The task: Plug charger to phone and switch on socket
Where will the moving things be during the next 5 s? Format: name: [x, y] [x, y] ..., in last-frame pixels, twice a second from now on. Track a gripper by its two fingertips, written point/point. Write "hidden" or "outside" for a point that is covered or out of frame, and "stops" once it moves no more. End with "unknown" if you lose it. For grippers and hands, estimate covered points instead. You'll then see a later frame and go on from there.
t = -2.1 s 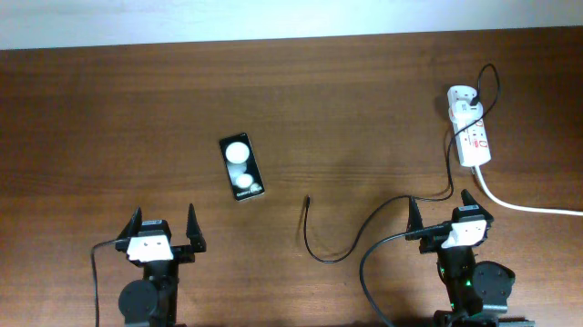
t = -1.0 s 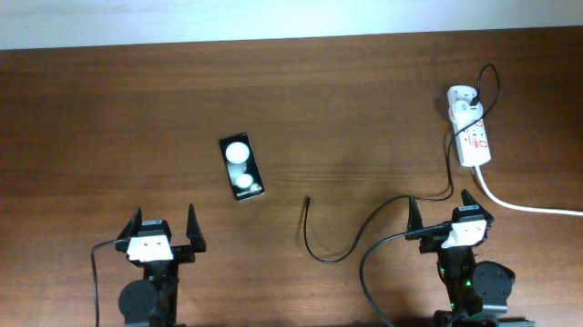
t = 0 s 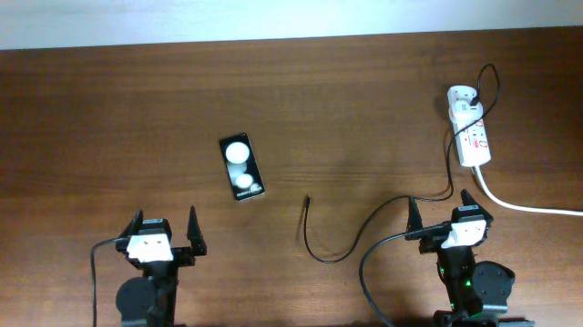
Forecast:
robot's left gripper: [142, 213]/[191, 208] [148, 186]/[195, 183] [176, 174]/[220, 169] [214, 156]/[256, 144] [217, 156]/[258, 142] [212, 157]/[251, 144] [220, 165]/[258, 157] [224, 168]/[262, 159] [225, 170]/[263, 160] [227, 173]/[264, 163] [228, 174]/[265, 163]

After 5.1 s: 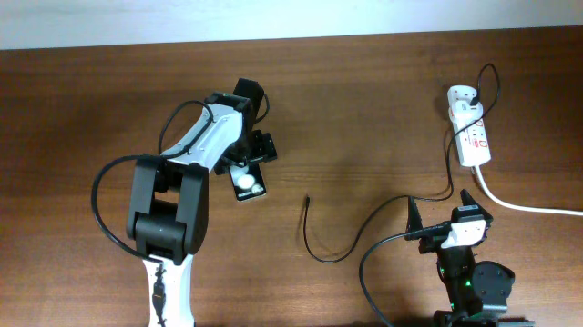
black Galaxy smartphone: [243, 166] [248, 166] [248, 166] [248, 166] [249, 166] [250, 164] [259, 155] [276, 131] [285, 116] stops
robot's left gripper: [228, 174]/[266, 164] [234, 174]/[263, 166] [233, 175]/[266, 166] [234, 174]/[264, 166] [235, 173]/[263, 166] [237, 171]/[264, 164] [248, 161]/[275, 151] [274, 141]/[284, 115] [284, 130]/[286, 95] stops

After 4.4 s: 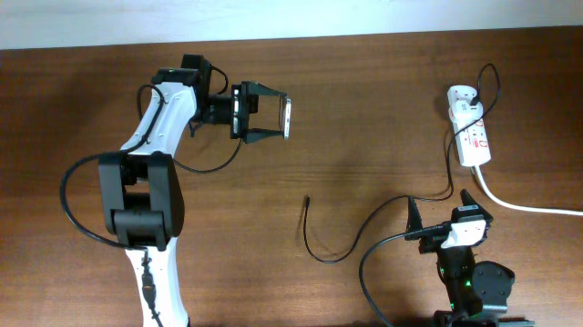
black Galaxy smartphone: [286, 116] [286, 113] [287, 109] [287, 105] [310, 89] [333, 72] [366, 82] [377, 84] [378, 84] [374, 81] [349, 68]
robot's left gripper: [284, 129]/[286, 95] [284, 129]/[286, 95] [284, 129]/[286, 95] [284, 119]/[287, 93] [284, 92]/[288, 70] [329, 85]/[334, 54] [356, 90]/[363, 60] [369, 101]/[378, 72] [368, 101]/[377, 71] [332, 88]/[339, 48] [313, 64]/[320, 25]
robot's right gripper: [412, 198]/[461, 191] [412, 198]/[461, 191] [412, 198]/[461, 191] [419, 189]/[471, 183] [402, 118]/[444, 108] [348, 109]/[376, 94] [348, 100]/[383, 93] [360, 96]/[383, 93] [376, 94]/[378, 93] [399, 85]/[399, 85] [362, 70]/[362, 71]

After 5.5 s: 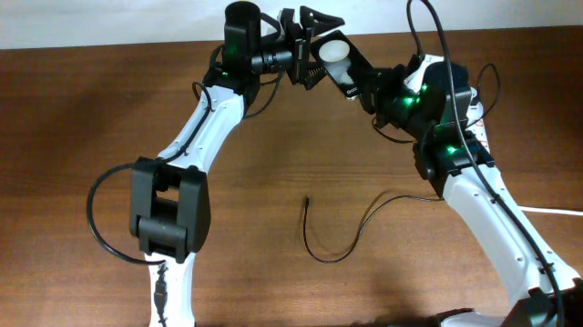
black Galaxy smartphone: [345, 64] [344, 65] [343, 65] [343, 65] [302, 61] [221, 72] [217, 72] [203, 70] stops
robot's left gripper: [336, 63]/[341, 22] [336, 63]/[340, 20] [338, 47]/[339, 40] [339, 44]/[339, 43] [282, 29]/[282, 29] [229, 42]/[229, 42] [218, 41]/[218, 41] [208, 40]/[208, 39] stops
robot's right gripper: [351, 71]/[351, 72] [344, 78]/[344, 78] [345, 74]/[345, 75] [346, 72]/[345, 73] [349, 52]/[346, 94] [324, 154]/[362, 172] [293, 207]/[334, 213] [286, 208]/[322, 213] [294, 203]/[318, 206] [306, 206]/[312, 207] [321, 204]/[321, 204]

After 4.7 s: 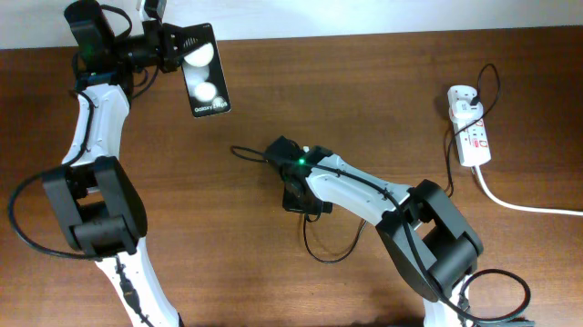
black Galaxy smartphone: [203, 70] [203, 70] [211, 62] [230, 44] [246, 42] [234, 44] [240, 45] [243, 46] [243, 46] [243, 48] [254, 60]
black charger cable: [408, 195] [405, 186] [382, 156] [378, 154] [376, 153] [373, 151] [373, 151] [373, 151] [372, 151] [370, 151] [370, 156]
robot's left gripper: [208, 40]/[208, 40] [208, 40]/[208, 40] [215, 32]/[215, 31] [228, 11]/[228, 10] [241, 7]/[241, 6] [229, 8]/[229, 7] [238, 11]/[238, 10] [242, 11]/[242, 11] [242, 10]/[242, 10] [244, 13]/[244, 13] [268, 29]/[268, 29]
robot's right gripper: [308, 206]/[308, 206] [316, 164]/[316, 164] [278, 104]/[278, 104] [274, 109]/[274, 109] [267, 93]/[267, 93] [261, 96]/[261, 96] [261, 97]/[261, 97] [262, 97]/[262, 97] [261, 94]/[261, 95] [259, 97]/[259, 97] [264, 86]/[266, 90]

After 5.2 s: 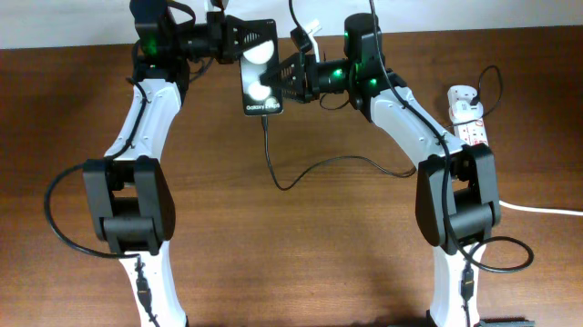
black Galaxy smartphone: [261, 67] [213, 64] [229, 72] [244, 79] [259, 86] [277, 97] [297, 111] [303, 117] [309, 124] [310, 127] [312, 131]
black charger cable: [370, 160] [359, 158] [363, 161] [368, 163] [372, 164] [374, 165] [375, 166] [376, 167] [377, 168] stops
robot's left gripper: [270, 36]/[270, 35] [220, 33]/[220, 32] [221, 36]/[221, 36] [242, 42]/[242, 42] [248, 41]/[249, 41] [280, 71]/[280, 70] [305, 87]/[305, 87] [312, 88]/[312, 88] [317, 102]/[320, 100] [311, 109]/[327, 95] [308, 115]/[331, 96]
robot's right gripper: [263, 80]/[268, 89] [300, 68]/[305, 84] [343, 85]/[380, 97] [356, 98]/[397, 106] [356, 120]/[396, 127] [353, 125]/[393, 131] [351, 127]/[390, 133] [351, 132]/[390, 137] stops

